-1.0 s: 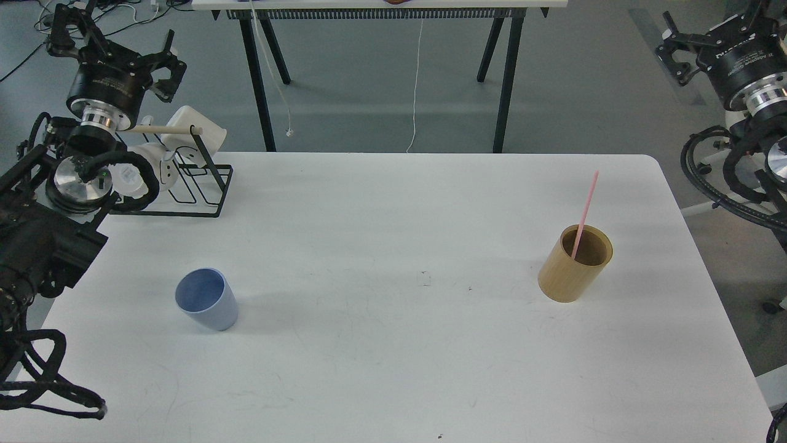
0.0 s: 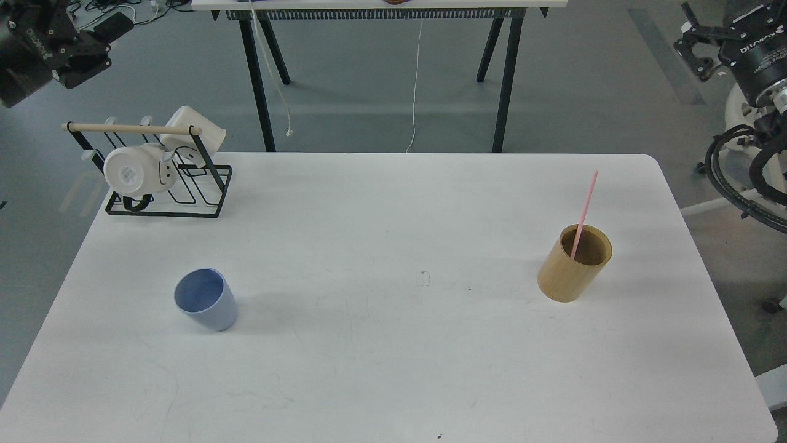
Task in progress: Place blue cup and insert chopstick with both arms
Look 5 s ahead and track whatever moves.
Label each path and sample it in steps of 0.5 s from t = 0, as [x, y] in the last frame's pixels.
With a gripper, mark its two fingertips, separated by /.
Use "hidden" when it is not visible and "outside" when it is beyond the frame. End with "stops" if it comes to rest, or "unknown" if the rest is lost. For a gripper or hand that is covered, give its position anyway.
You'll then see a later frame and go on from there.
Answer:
blue cup: [207, 299] [207, 299] [207, 299] [207, 299] [203, 300] [286, 245] [438, 275] [421, 288] [419, 295] [427, 299] [414, 311]
robot's left gripper: outside/[125, 21] [227, 212]/[193, 193] [195, 266]/[173, 242] [193, 276]/[178, 261] [180, 277]/[180, 277] [259, 214]/[259, 214] [439, 241]/[438, 239] [410, 259]/[409, 257] [402, 269]/[399, 263] [404, 257]/[397, 246] [410, 169]/[375, 150]
robot's right gripper: outside/[690, 2] outside outside outside outside outside outside outside outside outside outside

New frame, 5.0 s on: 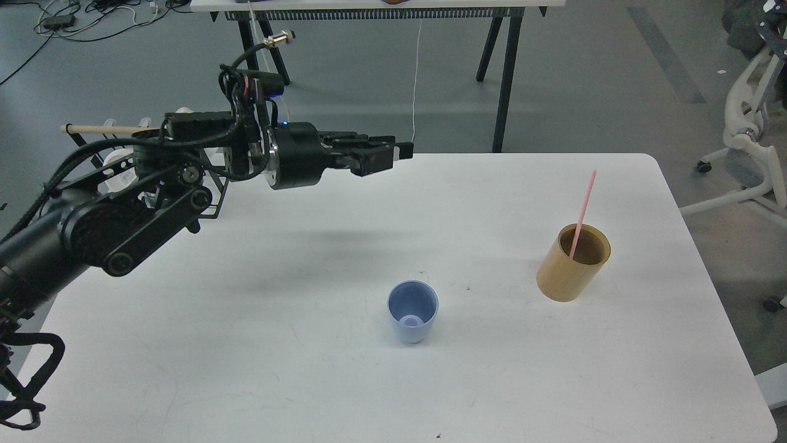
pink chopstick: [580, 230] [580, 230] [580, 230] [582, 229] [584, 227] [568, 202] [455, 189] [420, 233] [404, 268] [404, 275] [405, 274]
robot's left gripper: [410, 161]/[375, 145] outside/[324, 33] outside/[238, 24] outside/[231, 36] [165, 2]/[225, 40] outside/[222, 33] outside/[215, 29] outside/[211, 29] outside/[204, 28] outside/[205, 29] outside/[203, 33]
robot's right gripper: outside [715, 6]/[704, 64] [590, 161]/[631, 160] [577, 204]/[591, 202] [577, 203]/[577, 203] [615, 130]/[615, 129] [457, 122]/[457, 122] [414, 204]/[415, 203] [406, 223]/[420, 214] [445, 95]/[479, 101] outside/[602, 35]

